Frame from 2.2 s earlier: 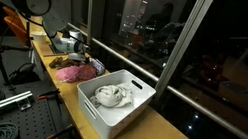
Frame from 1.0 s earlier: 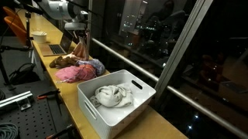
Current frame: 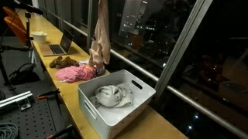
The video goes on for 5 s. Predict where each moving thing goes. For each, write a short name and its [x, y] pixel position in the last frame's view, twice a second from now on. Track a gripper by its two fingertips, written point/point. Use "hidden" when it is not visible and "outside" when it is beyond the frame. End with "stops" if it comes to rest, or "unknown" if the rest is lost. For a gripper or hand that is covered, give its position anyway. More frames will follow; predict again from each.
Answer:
peach cloth: [100, 36] [111, 39] [122, 46] [118, 77] [116, 88] [114, 94] stops
gripper: outside outside outside [134, 35]/[133, 36] [129, 45]/[121, 46] [113, 54]/[102, 54] [106, 71]/[96, 69] [105, 76]/[96, 73] [107, 76]/[98, 74] [105, 78]/[95, 76] [105, 83]/[96, 82]

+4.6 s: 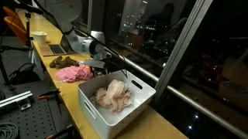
orange and green plush toy: hidden hidden hidden [98, 72] [112, 60] [118, 65] [115, 96] [115, 113] [115, 116] stops
gripper: [105, 79]/[95, 77] [105, 84]/[97, 83] [100, 83]/[98, 82] [100, 70]/[99, 70] [116, 53]/[114, 54] [125, 54]/[123, 55] [124, 60]/[114, 62] [109, 55]/[98, 57] [96, 63]/[86, 62] [92, 65]/[83, 64] [96, 62]/[87, 61]

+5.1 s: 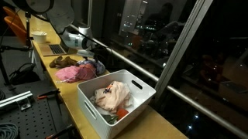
navy and patterned garment: [93, 68] [93, 68] [92, 67] [92, 66] [89, 59] [90, 49] [95, 39] [100, 31] [114, 38] [121, 44] [123, 50]
pink cloth: [76, 73] [76, 73] [76, 73] [77, 72] [80, 69] [85, 64] [84, 70] [84, 75] stops
brown plush moose: [64, 63] [64, 63] [64, 62] [65, 62] [65, 60] [71, 57] [73, 60] [75, 64] stops
gripper: [96, 63]/[88, 61] [95, 67]/[87, 65] [93, 67]/[89, 66] [92, 65]/[89, 64] [89, 54]/[87, 54] [94, 40]/[91, 40] [100, 21]/[96, 22] [107, 9]/[103, 11] [127, 4]/[122, 7] [131, 24]/[125, 26] [125, 47]/[120, 48]

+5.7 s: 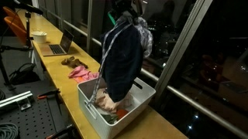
navy and patterned garment: [124, 57] [128, 69] [127, 83] [122, 96] stops
pink cloth: [84, 75] [84, 75] [84, 75] [84, 75] [84, 75] [84, 75] [84, 75] [84, 76] [87, 74] [93, 69] [102, 61]
gripper: [135, 28]/[130, 30] [144, 25]/[138, 28] [144, 36]/[133, 39] [135, 36]/[120, 39] [109, 50]/[98, 50] [99, 63]/[89, 62] [94, 73]/[84, 72] [90, 76]/[84, 75] [89, 74]/[88, 74] [97, 59]/[97, 59] [111, 38]/[111, 38]

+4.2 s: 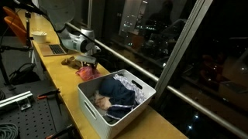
pink cloth: [88, 74] [97, 66] [105, 58] [113, 51] [111, 68] [108, 85] [108, 91] stops
gripper: [91, 70]/[90, 70] [103, 51]/[103, 51] [116, 32]/[116, 32] [117, 38]/[117, 38] [115, 52]/[114, 52] [117, 48]/[110, 48] [102, 38]/[90, 39] [91, 46]/[81, 46] [90, 56]/[81, 55] [84, 59]/[75, 58] [85, 56]/[75, 55]

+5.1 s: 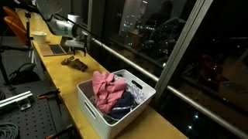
brown plush moose: [75, 64] [75, 64] [75, 64] [75, 64] [75, 64] [78, 64] [84, 60] [91, 55] [102, 45] [116, 45] [124, 64]
gripper: [85, 56]/[75, 55] [83, 57]/[73, 56] [83, 60]/[73, 59] [84, 60]/[74, 59] [83, 62]/[74, 61] [82, 63]/[79, 63] [83, 63]/[82, 63] [95, 53]/[94, 53] [108, 39]/[107, 39] [119, 33]/[118, 33] [128, 56]/[126, 56]

